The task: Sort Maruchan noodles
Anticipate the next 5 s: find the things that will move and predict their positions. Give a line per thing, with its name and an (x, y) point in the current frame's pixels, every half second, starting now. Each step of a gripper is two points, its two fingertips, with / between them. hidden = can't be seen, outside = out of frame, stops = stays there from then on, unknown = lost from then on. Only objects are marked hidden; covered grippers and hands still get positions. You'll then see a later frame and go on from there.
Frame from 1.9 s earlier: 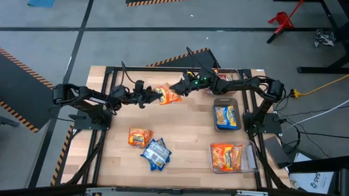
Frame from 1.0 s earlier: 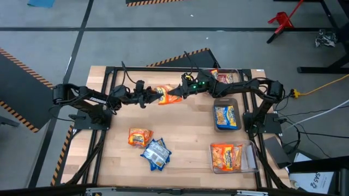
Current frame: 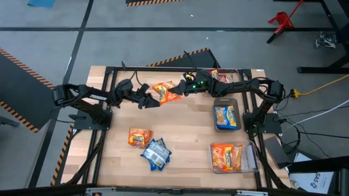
orange Maruchan noodle packet: (166, 93) (183, 103) (211, 124) (228, 149) (239, 154) (243, 156) (244, 156) (243, 157) hidden (242, 158) (242, 158)
robot's left gripper: (161, 104)/(160, 105) (159, 103)/(159, 104) (159, 103)/(159, 104) (160, 102)/(159, 102) (160, 100)/(160, 101) (160, 100)/(160, 101) (160, 100)/(160, 101) (160, 101)/(160, 102) (160, 105)/(160, 106) (152, 119)/(149, 119) (142, 128)/(144, 128)
robot's right gripper: (168, 90)/(168, 90) (183, 97)/(183, 97) (212, 123)/(212, 123) (232, 148)/(232, 148) (242, 151)/(243, 151) (243, 159)/(249, 157) (248, 157)/(255, 155) (245, 155)/(250, 154) (235, 158)/(239, 157) (218, 140)/(222, 138) (212, 127)/(216, 124)

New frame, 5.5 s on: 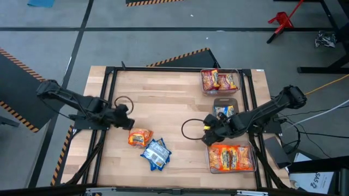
orange Maruchan noodle packet: (140, 137) (140, 137) (140, 138) (145, 136) (152, 130) (157, 120) (160, 114) (161, 113) (162, 111) (162, 110) (168, 114)
robot's left gripper: (128, 127)/(132, 128) (125, 130)/(130, 130) (128, 137)/(133, 137) (138, 137)/(142, 136) (147, 128)/(147, 128) (154, 117)/(154, 117) (156, 110)/(156, 110) (158, 109)/(158, 109) (159, 109)/(159, 109) (159, 108)/(159, 107) (151, 101)/(151, 101)
robot's right gripper: (204, 130)/(207, 127) (200, 135)/(204, 129) (199, 134)/(203, 128) (199, 133)/(203, 128) (194, 125)/(199, 119) (181, 123)/(181, 115) (170, 127)/(171, 113) (161, 121)/(163, 107) (160, 116)/(162, 105) (162, 112)/(163, 110) (169, 112)/(169, 110)

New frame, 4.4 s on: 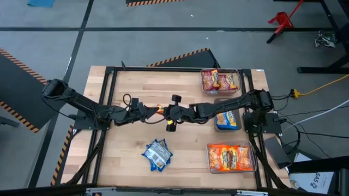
orange Maruchan noodle packet: (162, 111) (162, 110) (193, 130) (224, 151) (225, 155) stops
robot's left gripper: (159, 108)/(159, 108) (153, 103)/(153, 102) (149, 101)/(149, 100) (149, 102)/(149, 102) (149, 102)/(149, 102) (149, 102)/(149, 102) (148, 103)/(149, 103) (150, 107)/(150, 107) (149, 136)/(149, 138) (144, 144)/(145, 146) (143, 147)/(146, 151)
robot's right gripper: (162, 112)/(162, 110) (166, 111)/(166, 109) (200, 126)/(200, 124) (227, 147)/(227, 144) (231, 150)/(232, 148) (227, 150)/(228, 146) (227, 164)/(227, 154) (226, 177)/(225, 166) (214, 162)/(215, 152) (210, 162)/(211, 152) (210, 163)/(211, 153)

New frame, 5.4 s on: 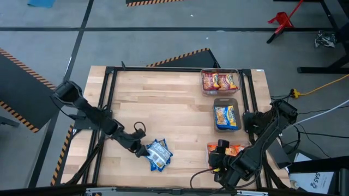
blue Maruchan noodle packet: (158, 155) (160, 155) (164, 151) (169, 134) (171, 122) (171, 112) (172, 111) (172, 112) (173, 113) (180, 118) (187, 126)
robot's left gripper: (147, 151)/(150, 155) (151, 154)/(154, 155) (158, 153)/(158, 153) (168, 133)/(168, 133) (171, 120)/(171, 120) (173, 113)/(173, 113) (173, 112)/(173, 112) (173, 113)/(173, 113) (173, 109)/(173, 109) (173, 107)/(173, 106) (172, 101)/(171, 100)
robot's right gripper: (210, 163)/(211, 153) (208, 161)/(209, 151) (205, 148)/(207, 138) (192, 131)/(195, 122) (175, 129)/(177, 119) (173, 124)/(175, 115) (175, 116)/(178, 107) (174, 117)/(176, 111) (175, 115)/(175, 115) (181, 122)/(181, 122) (187, 120)/(187, 120)

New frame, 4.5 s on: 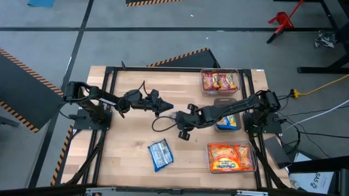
blue Maruchan noodle packet: (180, 118) (187, 126) (191, 131) (191, 131) (191, 130) (187, 130) (209, 105) (224, 88) (229, 89) (227, 92) (227, 92)
robot's left gripper: (173, 107)/(173, 106) (172, 101)/(171, 100) (171, 105)/(171, 104) (171, 104)/(171, 104) (171, 104)/(171, 104) (171, 104)/(171, 104) (171, 104)/(171, 103) (172, 101)/(172, 101) stops
robot's right gripper: (181, 122)/(181, 122) (187, 120)/(187, 120) (196, 130)/(202, 125) (190, 130)/(199, 124) (189, 131)/(194, 127) (187, 129)/(188, 128) (204, 116)/(204, 116) (225, 90)/(225, 90) (228, 90)/(228, 90) (226, 94)/(226, 94) (223, 98)/(226, 96)

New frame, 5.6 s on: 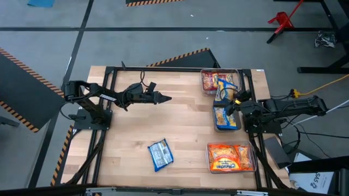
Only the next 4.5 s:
blue Maruchan noodle packet: (226, 91) (226, 97) (227, 94) (226, 101) (226, 101) (224, 105) (223, 108) stops
robot's left gripper: (172, 98)/(172, 98) (171, 99)/(171, 99) (171, 99)/(171, 99) (171, 99)/(171, 99) (171, 99)/(171, 99) (170, 110)/(170, 110) (156, 139)/(156, 139) (148, 142)/(148, 143) (145, 145)/(146, 150) (151, 144)/(152, 151)
robot's right gripper: (224, 98)/(228, 94) (227, 101)/(227, 101) (230, 99)/(230, 99) (231, 105)/(231, 105) (233, 104)/(236, 102) (220, 98)/(224, 93) (206, 118)/(208, 112) (201, 125)/(202, 119) (198, 123)/(199, 118) (198, 122)/(199, 117)

